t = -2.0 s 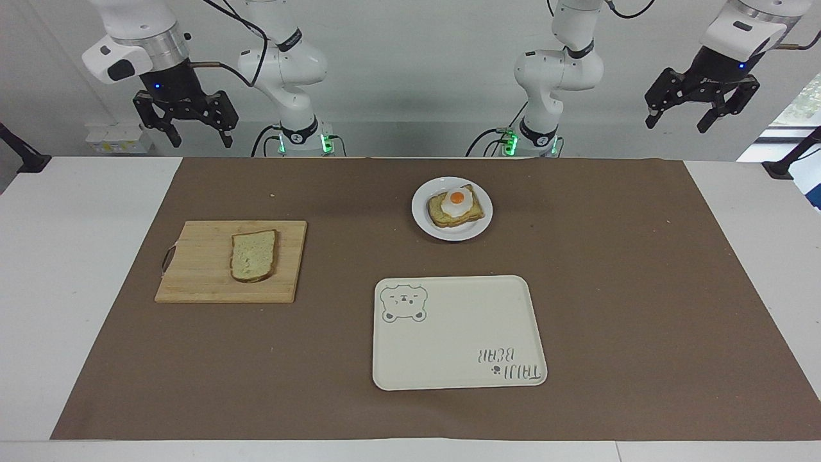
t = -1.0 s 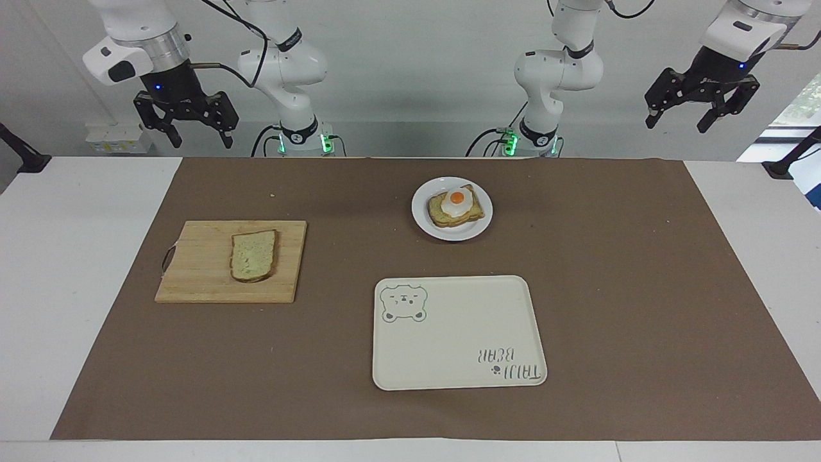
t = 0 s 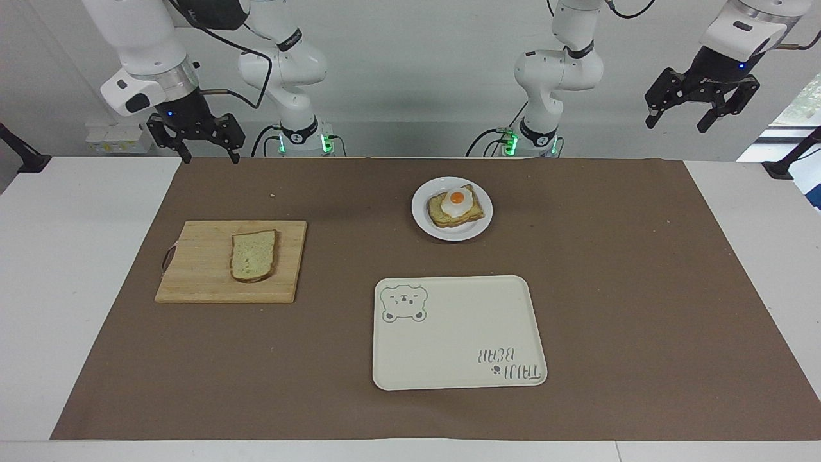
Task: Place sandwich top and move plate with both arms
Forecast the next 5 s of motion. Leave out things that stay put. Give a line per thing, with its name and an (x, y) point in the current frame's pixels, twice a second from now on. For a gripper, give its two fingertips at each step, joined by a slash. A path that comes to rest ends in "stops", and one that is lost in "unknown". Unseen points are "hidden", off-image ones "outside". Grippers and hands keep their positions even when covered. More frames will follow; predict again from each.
robot's right gripper: (190, 160)/(235, 160) (207, 201)/(250, 198) (198, 246)/(238, 239) (205, 256)/(242, 246) (215, 257)/(250, 248) (217, 263)/(250, 252) (223, 263)/(249, 255) (234, 261)/(239, 260) (235, 261)/(237, 260) (234, 260)/(237, 259) (229, 243)/(232, 242)

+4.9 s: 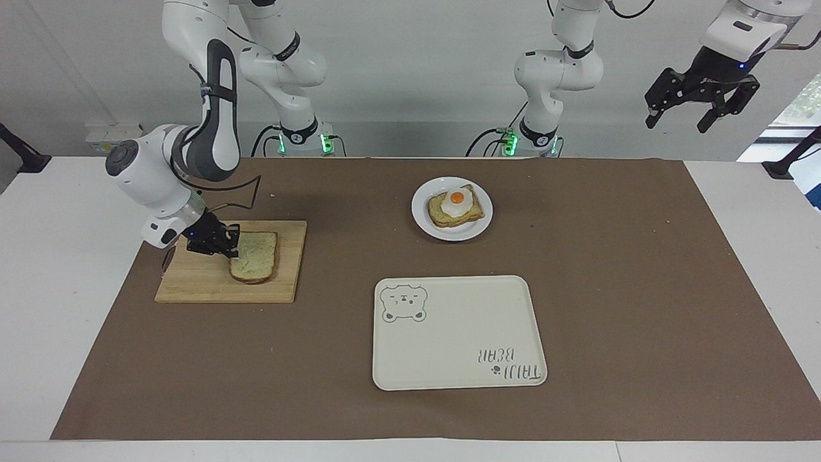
plain bread slice: (253, 257) (239, 220) (244, 210) (259, 207) (300, 206) (365, 203) (404, 200) (438, 201) (459, 207) stops
robot's right gripper: (230, 249)/(233, 249) (217, 223)/(220, 222) (223, 208)/(226, 207) (255, 205)/(258, 204) (293, 204)/(296, 204) (345, 201)/(347, 201) (388, 195)/(391, 195) (423, 200)/(425, 200) (446, 209)/(449, 208) (442, 212)/(444, 211) (424, 219)/(445, 213)

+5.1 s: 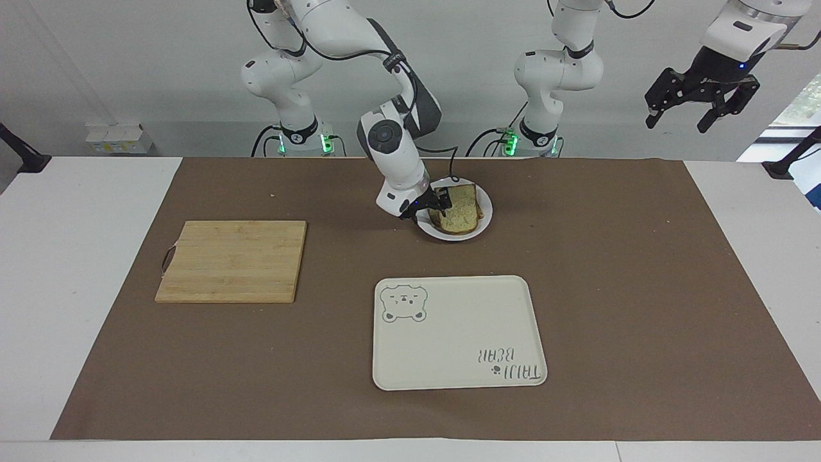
robot's left gripper: (652, 125)/(700, 128) (651, 123)/(699, 126) (621, 126)/(662, 134) (567, 158)/(600, 170) (529, 185)/(556, 197) (505, 199)/(525, 211) (493, 201)/(507, 211) (485, 203)/(496, 211) (485, 205)/(489, 208) stops
robot's right gripper: (413, 223)/(441, 216) (367, 226)/(402, 219) (330, 214)/(368, 210) (287, 202)/(326, 200) (231, 208)/(268, 209) (198, 176)/(243, 176) (190, 155)/(237, 153) stops

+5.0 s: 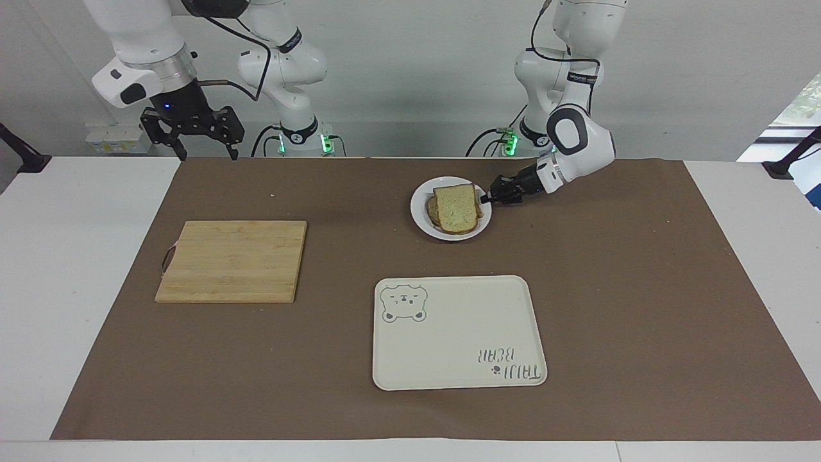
plain bread slice: (457, 209) (455, 208) (452, 206) (451, 206) (458, 221) (471, 250) (482, 288) (463, 323) (464, 332) stops
white round plate: (452, 209) (450, 209) (448, 208) (447, 207) (452, 221) (463, 251) (474, 290) (458, 324) (458, 332) stops
toast with fried egg: (455, 207) (454, 206) (451, 205) (450, 205) (455, 219) (467, 249) (477, 287) (462, 321) (462, 329) stops
robot's left gripper: (481, 202)/(484, 204) (477, 201)/(479, 202) (476, 199)/(477, 200) (474, 197)/(475, 198) (485, 211)/(485, 211) (496, 237)/(496, 238) (508, 275)/(508, 276) (494, 303)/(494, 304) (494, 315)/(496, 315) (527, 307)/(553, 317) (599, 250)/(644, 261)

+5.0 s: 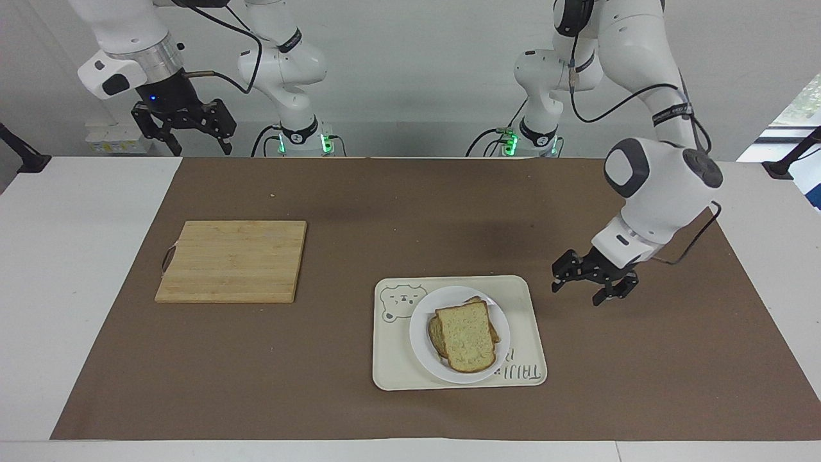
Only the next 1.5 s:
robot's left gripper: (600, 250)/(645, 260) (656, 167)/(707, 176) (675, 134)/(723, 145) (669, 129)/(716, 139)

